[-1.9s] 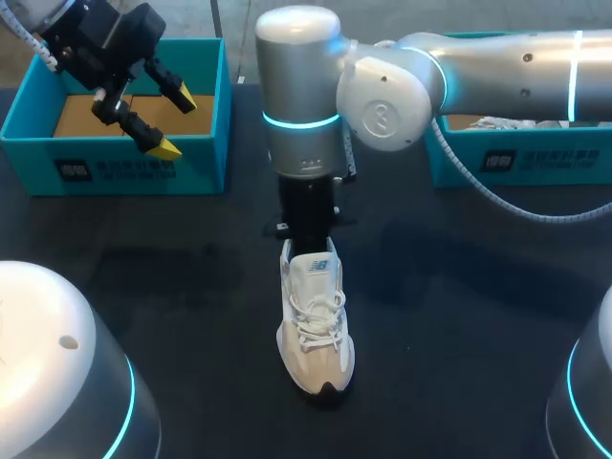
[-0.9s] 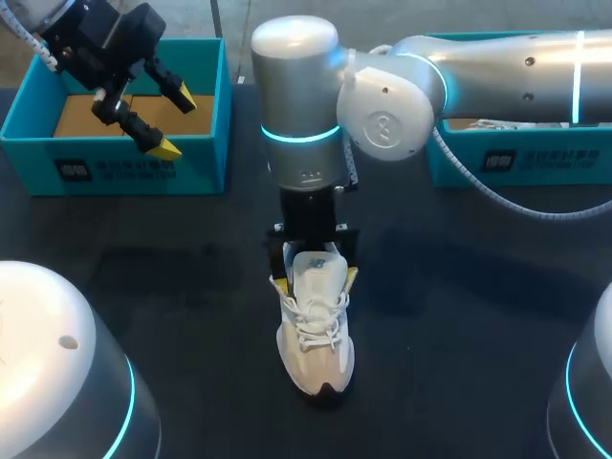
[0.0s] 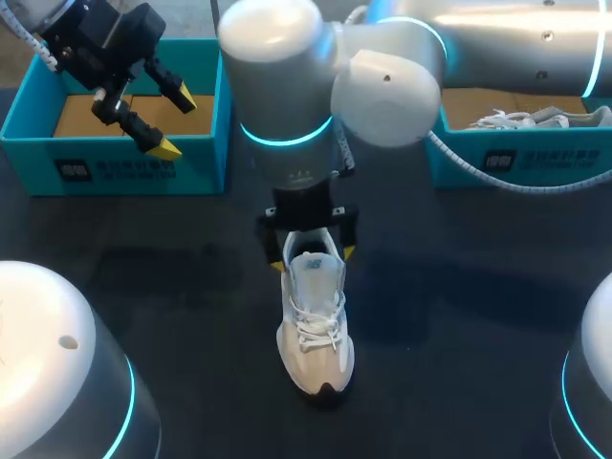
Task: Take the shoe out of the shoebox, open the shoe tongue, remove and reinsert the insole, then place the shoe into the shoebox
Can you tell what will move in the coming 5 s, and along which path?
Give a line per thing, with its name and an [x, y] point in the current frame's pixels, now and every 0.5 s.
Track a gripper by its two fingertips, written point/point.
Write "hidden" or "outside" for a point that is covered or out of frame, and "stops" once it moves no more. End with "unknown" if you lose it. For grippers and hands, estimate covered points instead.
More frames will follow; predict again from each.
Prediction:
white and beige sneaker: [315, 314] [315, 314] [315, 314] [315, 314] [315, 314] [315, 314] [315, 314] [315, 314] [315, 314] [314, 312] [302, 315]
robot's right gripper: [286, 271]/[341, 259] [300, 289]/[327, 284] [305, 288]/[321, 285] [310, 282]/[323, 279] [308, 279]/[323, 275] [298, 252]/[319, 237] [309, 235]/[323, 205] [311, 246]/[317, 212] [306, 254]/[309, 223] [311, 247]/[313, 228] [312, 236]/[312, 231]

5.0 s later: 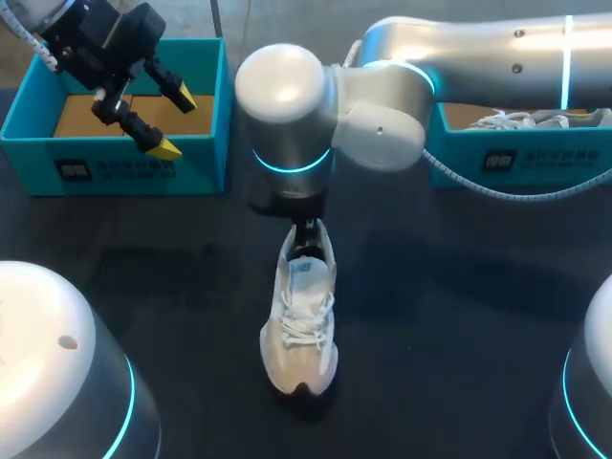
white and beige sneaker: [302, 315] [309, 277] [315, 236] [319, 223] [335, 192] [373, 137] [396, 96] [411, 77] [429, 69] [446, 61] [484, 48]
robot's right gripper: [312, 236]/[312, 231] [312, 199]/[313, 193] [322, 151]/[323, 145] [327, 137]/[327, 132] [336, 128]/[337, 123] [387, 69]/[387, 64] [414, 35]/[415, 30] [409, 24]/[410, 19] [409, 23]/[410, 18] [439, 12]/[439, 8] outside

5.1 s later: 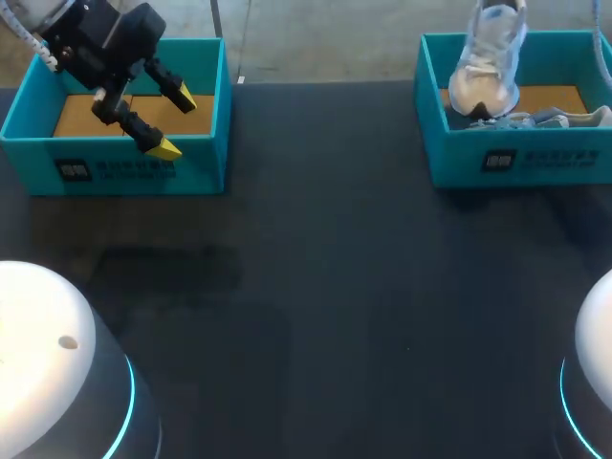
white and beige sneaker: [491, 46] [515, 46] [536, 45] [540, 32] [539, 30] [538, 30] [537, 35] [532, 44] [525, 59] [521, 67] [519, 74]
robot's right gripper: outside outside outside outside outside outside outside [608, 34]/outside [597, 48]/[602, 47] [591, 57]/[596, 56] [587, 64]/[592, 63]

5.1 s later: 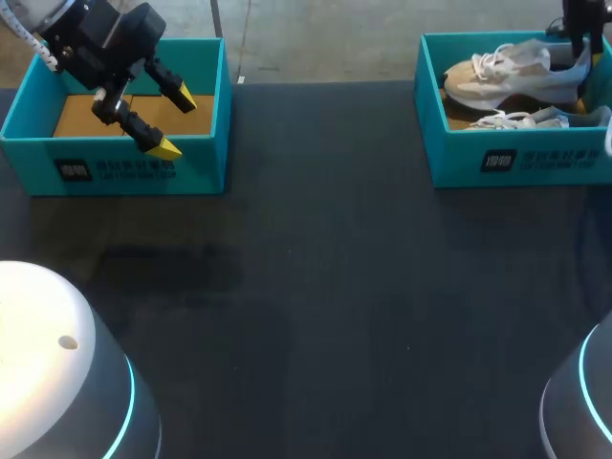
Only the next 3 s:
robot's left gripper: [190, 114]/[177, 155] [190, 114]/[177, 155] [190, 114]/[177, 155] [190, 114]/[177, 155] [190, 114]/[177, 155] [181, 111]/[185, 143] [165, 97]/[195, 118]
robot's right gripper: [586, 67]/[591, 66] [581, 78]/[586, 77] [580, 82]/[586, 81] [564, 78]/[602, 72] [555, 78]/[600, 72] [555, 89]/[602, 82] [564, 107]/outside

